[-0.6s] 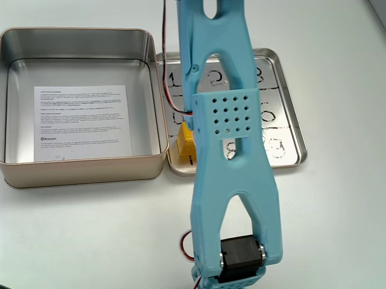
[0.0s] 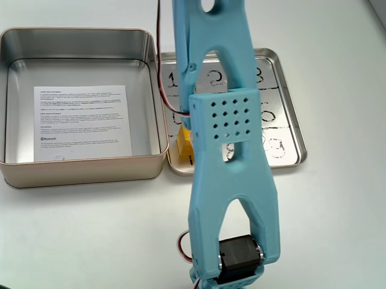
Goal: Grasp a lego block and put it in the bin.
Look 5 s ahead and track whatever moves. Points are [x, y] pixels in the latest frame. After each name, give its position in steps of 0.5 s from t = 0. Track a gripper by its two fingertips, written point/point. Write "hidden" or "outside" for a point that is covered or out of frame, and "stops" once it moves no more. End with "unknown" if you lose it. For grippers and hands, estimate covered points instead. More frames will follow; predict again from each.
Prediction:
yellow lego block: [197, 138] [197, 138] [197, 138] [197, 138] [196, 138] [195, 138] [194, 137] [194, 137] [192, 135] [189, 128] [189, 117]
blue robot gripper: outside outside [212, 92]/[211, 81] [211, 135]/[209, 104] [221, 161]/[216, 113] [208, 172]/[206, 125] [202, 163]/[201, 122] [198, 161]/[198, 123] [195, 160]/[196, 123] [194, 148]/[195, 118] [195, 131]/[194, 108]

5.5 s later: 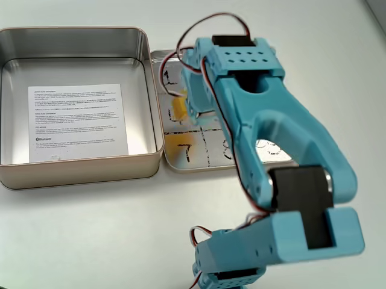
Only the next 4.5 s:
yellow lego block: [191, 108] [102, 28] [48, 55] [66, 94] [78, 116] [79, 112] [81, 109] stops
blue robot gripper: [197, 123]/[196, 99] [115, 39]/[103, 18] [61, 65]/[46, 45] [78, 107]/[63, 85] [101, 123]/[89, 102] [135, 100]/[126, 83] [168, 77]/[164, 65] [187, 71]/[186, 62] [188, 85]/[186, 77] [189, 89]/[188, 81]

